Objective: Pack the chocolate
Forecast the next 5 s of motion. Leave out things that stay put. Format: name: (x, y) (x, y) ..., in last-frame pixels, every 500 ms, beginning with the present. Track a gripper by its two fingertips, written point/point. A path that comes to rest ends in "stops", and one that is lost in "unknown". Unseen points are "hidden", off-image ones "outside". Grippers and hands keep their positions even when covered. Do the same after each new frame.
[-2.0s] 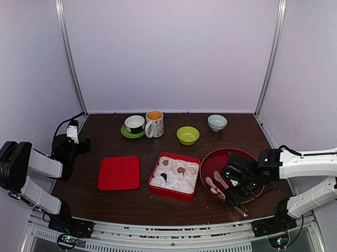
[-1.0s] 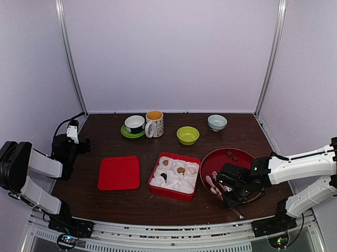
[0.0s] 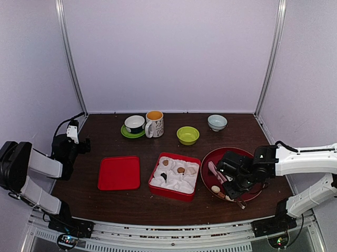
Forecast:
robot's right gripper: (227, 192)/(231, 190) (229, 191)/(234, 189) (227, 195)/(232, 193) (222, 193)/(237, 189) (220, 188)/(233, 185) (218, 187)/(230, 184) (220, 188)/(229, 186) (223, 185)/(228, 183) (222, 186)/(227, 184) (219, 189)/(226, 186) (218, 191)/(226, 187)

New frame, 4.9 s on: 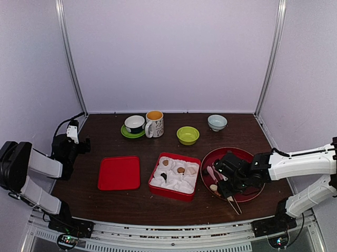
pink-tipped tongs: (224, 187) (224, 187) (224, 185) (225, 182) (225, 181) (225, 180) (225, 180) (225, 179) (226, 178) (225, 181) (224, 183)
robot's right gripper: (218, 191)/(226, 187) (218, 191)/(226, 187) (219, 185)/(228, 182) (216, 183)/(230, 178) (220, 178)/(236, 174) (224, 186)/(239, 183) (223, 193)/(236, 189) (225, 193)/(233, 191) (228, 184)/(234, 182) (228, 188)/(235, 185) (226, 191)/(233, 187)

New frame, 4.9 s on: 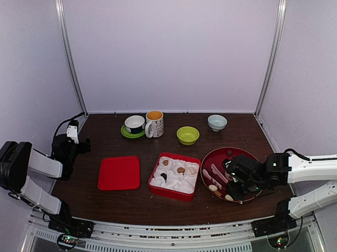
pink-tipped tongs: (223, 183) (231, 183) (234, 181) (235, 181) (235, 181) (235, 181) (233, 180) (231, 176) (228, 180) (225, 184) (223, 183)
robot's right gripper: (227, 192)/(233, 188) (223, 191)/(232, 186) (229, 188)/(241, 183) (237, 183)/(250, 181) (232, 191)/(247, 188) (232, 191)/(243, 189) (232, 191)/(238, 190) (232, 184)/(237, 183) (229, 189)/(233, 188) (228, 192)/(233, 190) (226, 194)/(232, 191)

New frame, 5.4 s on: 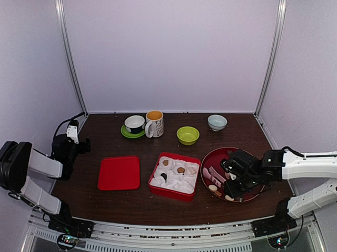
pink-tipped tongs: (222, 183) (221, 182) (220, 181) (219, 180) (215, 178) (210, 175) (203, 176) (198, 181) (195, 182) (193, 180) (194, 177)
robot's right gripper: (224, 192)/(230, 189) (223, 190)/(229, 187) (223, 190)/(229, 187) (224, 188)/(228, 185) (227, 184)/(231, 182) (220, 183)/(223, 181) (207, 186)/(210, 184) (205, 189)/(208, 187) (200, 191)/(203, 188) (197, 192)/(201, 188) (196, 192)/(201, 187)

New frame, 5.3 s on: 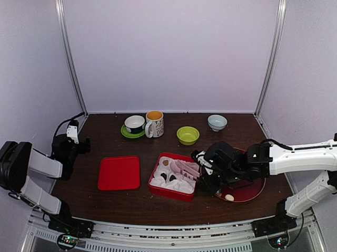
pink-tipped tongs: (195, 175) (213, 170) (231, 165) (232, 171) (232, 176) (234, 187) (235, 191) (237, 188) (240, 183) (242, 188) (243, 192)
white oval chocolate: hidden hidden (213, 188) (213, 188) (213, 188) (213, 188) (213, 187) (217, 182) stops
caramel brown chocolate: (218, 193) (218, 193) (218, 193) (218, 193) (218, 193) (218, 193) (219, 193) (226, 191) (227, 190) hidden hidden
robot's right gripper: (198, 185)/(204, 180) (218, 174)/(222, 172) (232, 172)/(237, 171) (235, 174)/(239, 173) (235, 183)/(238, 182) (239, 194)/(242, 193) (240, 197)/(242, 196) (244, 186)/(247, 185) (246, 189)/(248, 187) (249, 194)/(251, 192) (250, 196)/(252, 194)

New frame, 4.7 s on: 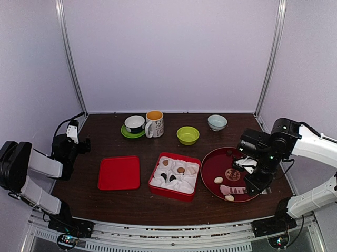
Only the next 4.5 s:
pink-tipped tongs: (243, 191) (244, 193) (246, 182) (248, 177) (250, 184) (243, 184) (238, 180) (242, 183) (243, 186) (243, 188)
white oval chocolate: (230, 198) (230, 198) (233, 189) (235, 183) (233, 182) (228, 181) (225, 180) stops
caramel brown chocolate: hidden (227, 189) (227, 182) (227, 177) (227, 177) (225, 175) stops
robot's right gripper: (249, 194)/(251, 193) (251, 198)/(253, 196) (250, 187)/(252, 185) (258, 185)/(260, 183) (259, 191)/(262, 190) (239, 190)/(242, 189) (243, 185)/(245, 184) (247, 189)/(249, 188) (248, 193)/(251, 192) (246, 195)/(250, 194)

